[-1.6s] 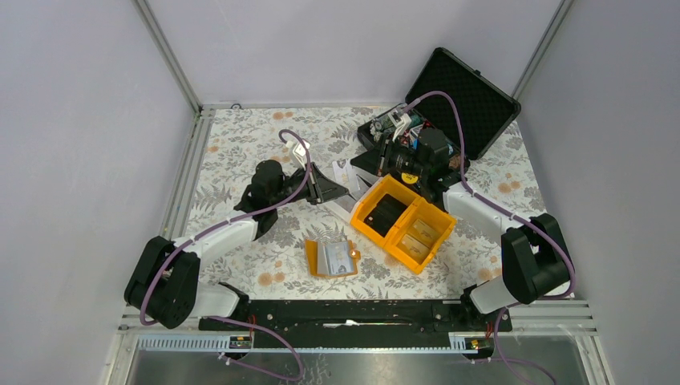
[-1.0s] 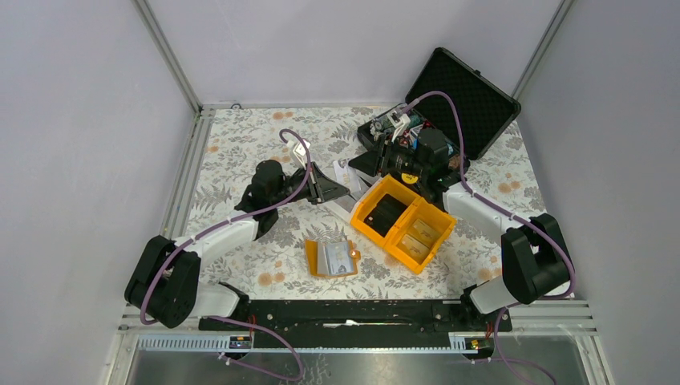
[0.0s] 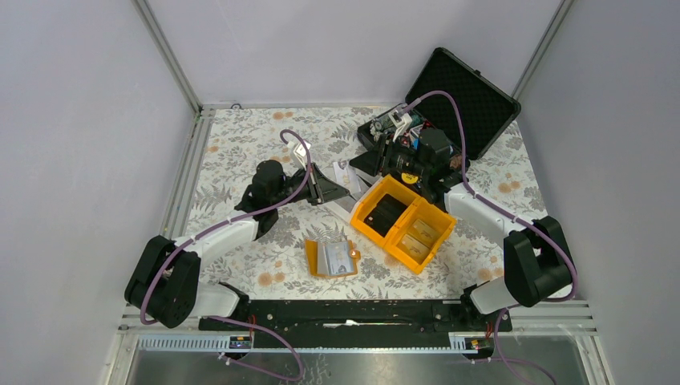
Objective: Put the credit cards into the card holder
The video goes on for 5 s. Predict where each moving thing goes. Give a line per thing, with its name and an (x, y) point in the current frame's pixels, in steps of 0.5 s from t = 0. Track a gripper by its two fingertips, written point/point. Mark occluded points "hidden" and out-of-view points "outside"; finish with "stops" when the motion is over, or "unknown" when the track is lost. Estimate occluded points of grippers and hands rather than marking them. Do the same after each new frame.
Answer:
silver credit card: (346, 175) (344, 177) (342, 179) (344, 179) (346, 179) (349, 178) (354, 176) (361, 172) (366, 188) (362, 228) (359, 246)
robot's left gripper: (348, 191)/(349, 191) (348, 191)/(349, 191) (348, 195)/(348, 195) (347, 200)/(347, 201) (347, 197)/(347, 197) (350, 191)/(350, 191) (343, 183)/(355, 185) (330, 175)/(351, 180) (322, 195)/(345, 200) (301, 244)/(330, 243) (297, 256)/(324, 253)
robot's right gripper: (350, 162)/(353, 159) (350, 161)/(353, 159) (350, 167)/(352, 165) (349, 179)/(349, 179) (349, 173)/(349, 173) (353, 173)/(353, 173) (356, 168)/(356, 168) (368, 156)/(368, 156) (380, 170)/(380, 170) (366, 228)/(366, 228) (362, 246)/(362, 246)

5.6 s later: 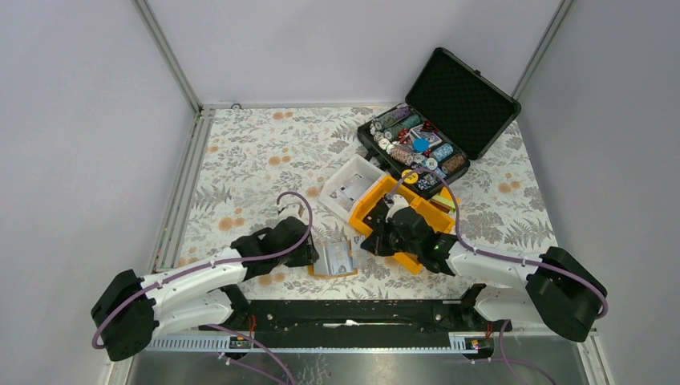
silver credit card: (359, 247) (358, 249) (356, 250) (348, 247) (338, 253) (334, 256) (331, 257) (336, 257) stops
robot's right gripper: (362, 245)/(362, 245) (361, 247)/(361, 247) (359, 245)/(359, 245) (353, 242)/(353, 242) (342, 245)/(342, 245) (338, 250)/(338, 250) stops

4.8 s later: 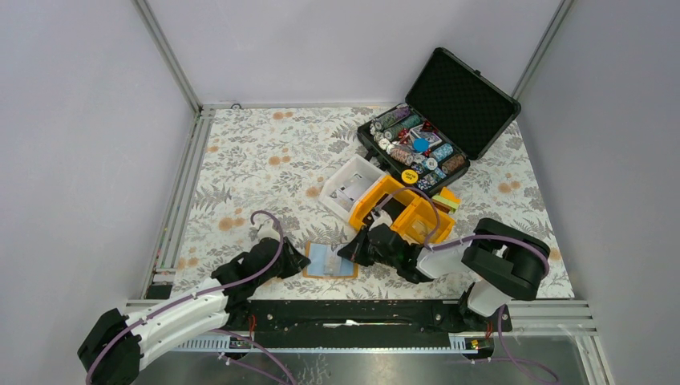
orange card holder with clear sleeves: (330, 261) (331, 261) (331, 261) (334, 262) (339, 264) (345, 266) (350, 268) stops
robot's left gripper: (305, 262)/(308, 260) (305, 262)/(308, 261) (305, 261)/(308, 260) (305, 261)/(308, 260) (308, 262)/(310, 261) (306, 264)/(316, 262) (314, 263)/(324, 262) (321, 269)/(325, 269) (312, 263)/(329, 263) (300, 235)/(325, 233) (286, 208)/(309, 198)
robot's right gripper: (339, 252)/(339, 252) (335, 252)/(335, 252) (336, 254)/(336, 254) (338, 257)/(338, 257) (330, 257)/(330, 257) (331, 259)/(341, 259) (336, 263)/(348, 262) (334, 266)/(344, 265) (331, 264)/(348, 262) (345, 223)/(371, 216) (363, 190)/(389, 179)

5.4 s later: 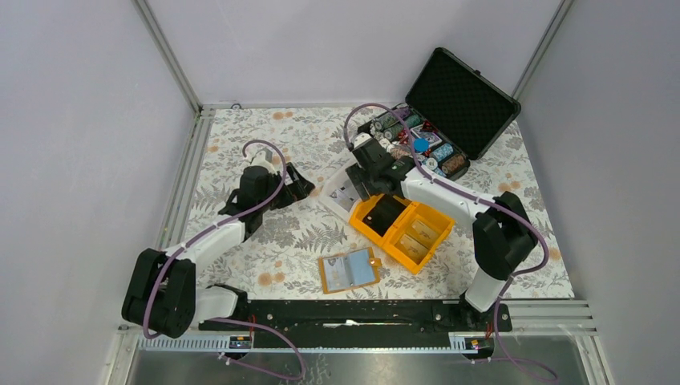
yellow two-compartment bin: (402, 223) (402, 223) (402, 223) (402, 223) (402, 223) (402, 223) (402, 223) (401, 226) (399, 232) stops
robot's left gripper: (290, 194)/(313, 185) (309, 197)/(330, 190) (318, 199)/(338, 194) (318, 198)/(337, 195) (319, 198)/(336, 195) (319, 198)/(336, 195) (319, 197)/(336, 194) (325, 203)/(342, 200) (329, 207)/(343, 204) stops
robot's right gripper: (366, 191)/(385, 179) (379, 212)/(396, 200) (379, 216)/(398, 204) (379, 212)/(397, 200) (377, 212)/(390, 203) (378, 212)/(386, 207) (377, 209)/(390, 201) (371, 213)/(383, 207) (364, 220)/(374, 216) (372, 215)/(383, 209) (376, 214)/(387, 207)

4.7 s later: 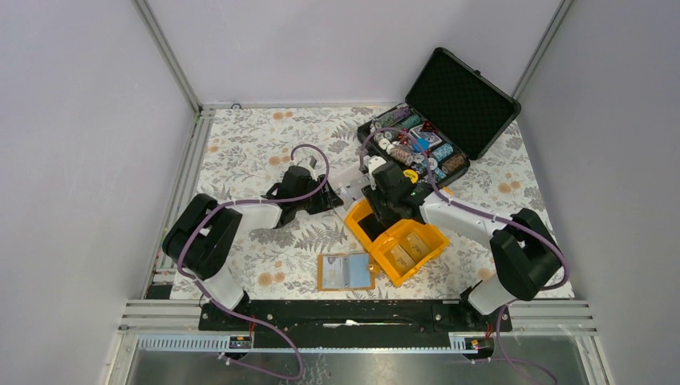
robot's right gripper: (375, 211)/(386, 204) (373, 218)/(385, 210) (378, 216)/(387, 209) (386, 212)/(389, 209) (389, 208)/(390, 208) (396, 192)/(396, 192) (397, 195)/(401, 194) (375, 210)/(385, 203) (380, 216)/(388, 209) (384, 214)/(388, 210) (389, 211)/(391, 209)

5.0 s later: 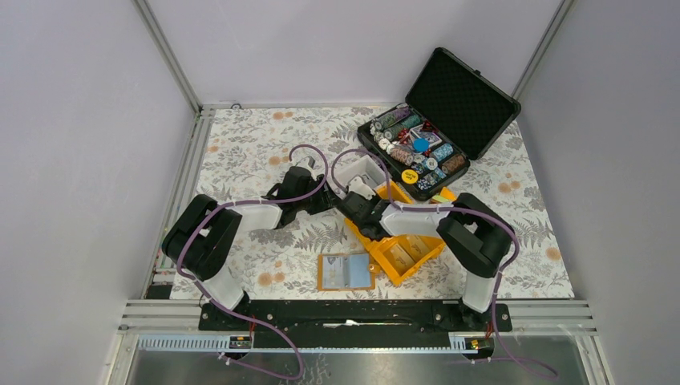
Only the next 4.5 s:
robot's right gripper: (388, 211)/(391, 209) (378, 209)/(385, 205) (383, 212)/(388, 208) (383, 211)/(387, 208) (383, 211)/(388, 207) (384, 207)/(389, 204) (393, 200)/(394, 199) (391, 199)/(393, 199) (392, 198)/(392, 198) (396, 192)/(396, 192)

